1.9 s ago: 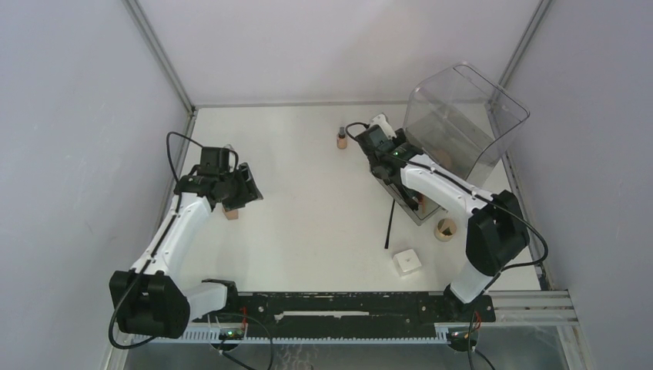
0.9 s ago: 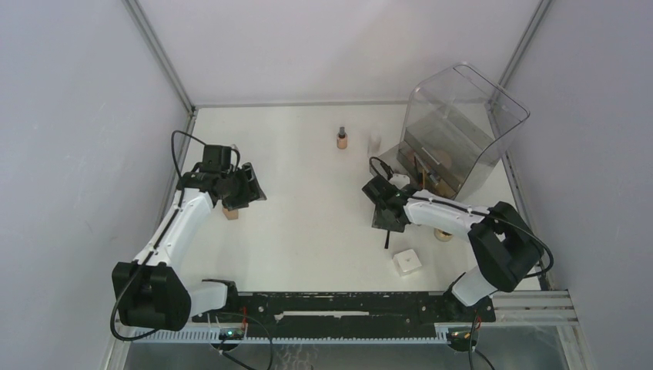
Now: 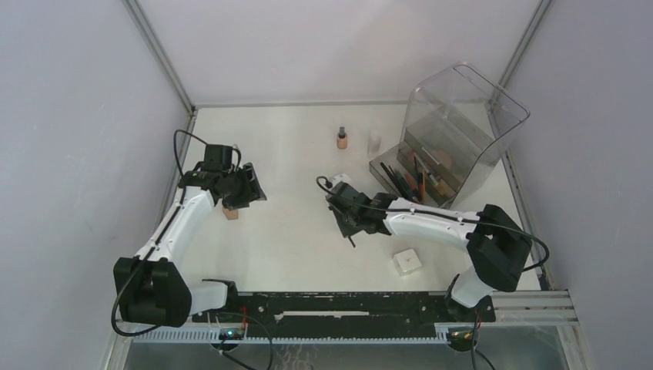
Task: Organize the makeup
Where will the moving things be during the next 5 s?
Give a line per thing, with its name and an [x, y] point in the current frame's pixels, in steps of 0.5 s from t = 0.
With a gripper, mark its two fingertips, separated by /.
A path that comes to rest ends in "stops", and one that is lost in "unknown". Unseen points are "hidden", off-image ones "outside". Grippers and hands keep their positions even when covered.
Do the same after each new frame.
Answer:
thin black makeup brush: [342, 225] [395, 181] [393, 181] hidden hidden hidden hidden hidden hidden hidden hidden
robot's left gripper: [249, 204]/[265, 198] [258, 197]/[272, 190] [260, 196]/[274, 189] [259, 197]/[274, 190] [259, 196]/[274, 190] [261, 196]/[275, 189] [312, 178]/[325, 176] [370, 155]/[381, 152] [422, 163]/[431, 155] [424, 150]/[429, 141] [422, 154]/[428, 144]
robot's right gripper: [346, 226]/[346, 226] [412, 177]/[412, 177] [407, 180]/[413, 178] [388, 197]/[388, 197] [417, 177]/[417, 177] [428, 167]/[428, 167] [434, 132]/[440, 132] [458, 154]/[479, 158] [452, 158]/[477, 162] [448, 158]/[473, 162] [448, 164]/[474, 167]

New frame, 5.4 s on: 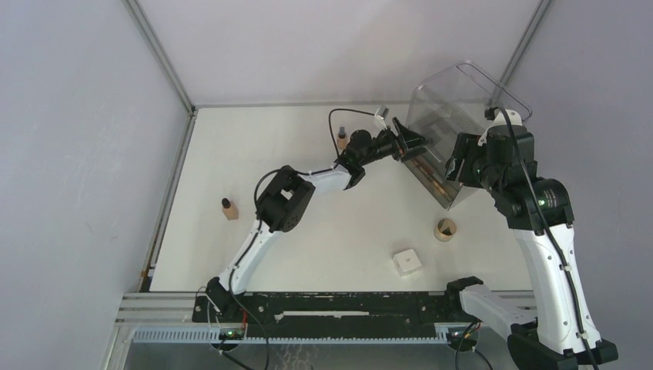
robot's left gripper: [427, 149]/[432, 140] [427, 147]/[432, 138] [429, 138]/[432, 130] [433, 111]/[430, 108] [424, 127]/[428, 120] [419, 155]/[430, 142] [432, 151]/[439, 140] [438, 149]/[443, 138] [445, 134]/[447, 124] [440, 123]/[438, 114] [363, 121]/[374, 109]
robot's right gripper: [448, 164]/[474, 168] [454, 165]/[480, 170] [474, 161]/[505, 169] [481, 156]/[516, 171] [463, 149]/[491, 164] [473, 155]/[502, 173] [471, 156]/[501, 173] [469, 157]/[498, 173] [475, 151]/[506, 169] [469, 158]/[499, 175] [414, 184]/[439, 184]

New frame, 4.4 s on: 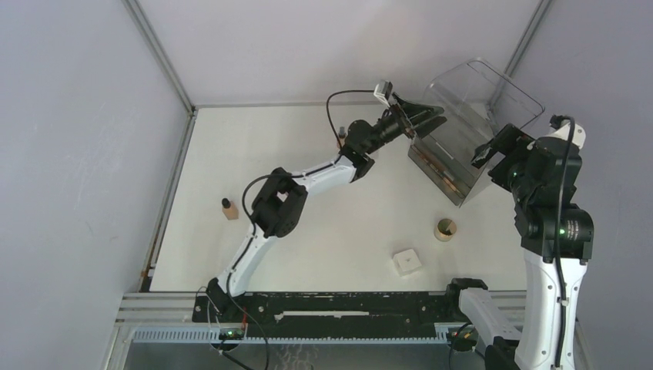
clear acrylic makeup organizer: [470, 131] [470, 131] [470, 131] [470, 131] [470, 131] [470, 131] [470, 131] [461, 132] [455, 133] [450, 135] [450, 135]
robot's left gripper: [446, 118]/[443, 109] [391, 128]/[398, 117] [287, 125]/[302, 109] [292, 152]/[309, 138] [356, 149]/[377, 145] [390, 165]/[411, 169] [387, 167]/[409, 170] [373, 171]/[396, 172] [371, 169]/[394, 169] [359, 154]/[382, 155] [318, 134]/[345, 137]
robot's right gripper: [478, 149]/[509, 167] [433, 182]/[456, 188] [415, 182]/[437, 175] [423, 170]/[441, 159] [500, 77]/[538, 89] [504, 70]/[533, 84] [498, 59]/[525, 73] [465, 57]/[487, 68] [456, 57]/[479, 69] [474, 106]/[505, 120] [408, 191]/[432, 199]

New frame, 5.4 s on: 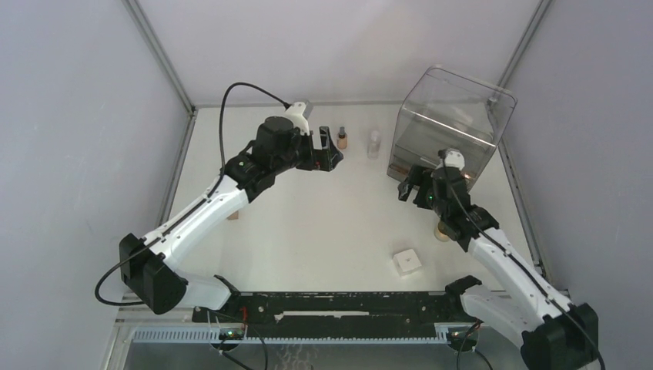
robot's left gripper: [315, 152]/[341, 155] [307, 157]/[334, 159] [308, 158]/[335, 160] [308, 159]/[335, 160] [311, 161]/[338, 163] [312, 163]/[338, 164] [311, 163]/[337, 164] [312, 163]/[338, 164] [356, 169]/[380, 166] [391, 163]/[409, 156] [400, 166]/[416, 158]
robot's right gripper: [399, 187]/[425, 192] [394, 194]/[422, 187] [405, 189]/[432, 179] [405, 187]/[428, 174] [411, 185]/[431, 170] [413, 181]/[433, 165] [418, 175]/[437, 158] [421, 160]/[443, 145] [513, 55]/[555, 66] [500, 74]/[524, 91] [491, 69]/[513, 85]

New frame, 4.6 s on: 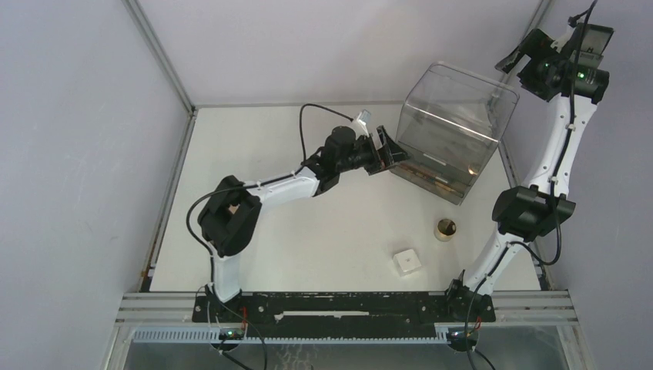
clear acrylic makeup organizer: [452, 132] [451, 132] [447, 133] [441, 134] [438, 135] [438, 135] [438, 134] [441, 133] [446, 131] stops
robot's left gripper: [397, 165]/[413, 157] [400, 168]/[416, 160] [400, 165]/[415, 157] [405, 159]/[416, 151] [404, 158]/[412, 148] [405, 156]/[412, 146] [406, 154]/[413, 145] [407, 146]/[413, 138] [407, 123]/[407, 119] [415, 106]/[412, 105] [421, 83]/[421, 84]
robot's right gripper: [499, 67]/[522, 84] [489, 71]/[512, 86] [474, 87]/[495, 101] [467, 93]/[486, 107] [467, 93]/[486, 107] [467, 94]/[486, 108] [467, 95]/[485, 109] [473, 93]/[491, 109] [484, 89]/[502, 107] [500, 67]/[525, 84] [481, 74]/[511, 79]

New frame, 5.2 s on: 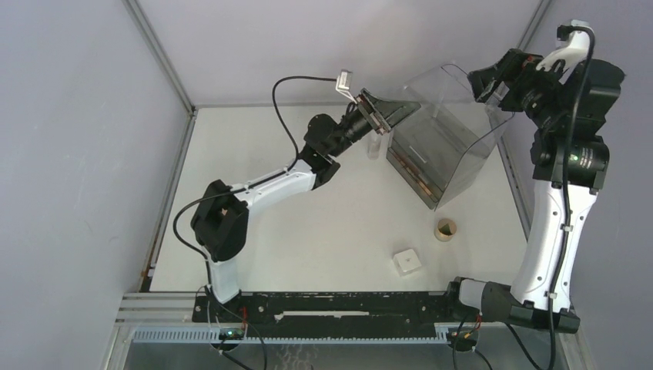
robot's left gripper: [412, 105]/[419, 103] [392, 146]/[408, 139] [391, 157]/[406, 150] [397, 166]/[411, 157] [410, 157]/[414, 150] [415, 149]/[417, 141] [414, 149]/[418, 142] [414, 149]/[417, 142] [411, 153]/[416, 146] [409, 161]/[414, 153] [413, 158]/[417, 151]
robot's right gripper: [475, 73]/[508, 77] [514, 65]/[540, 81] [505, 95]/[513, 104] [502, 96]/[502, 97] [501, 102]/[501, 102] [501, 106]/[501, 106] stops

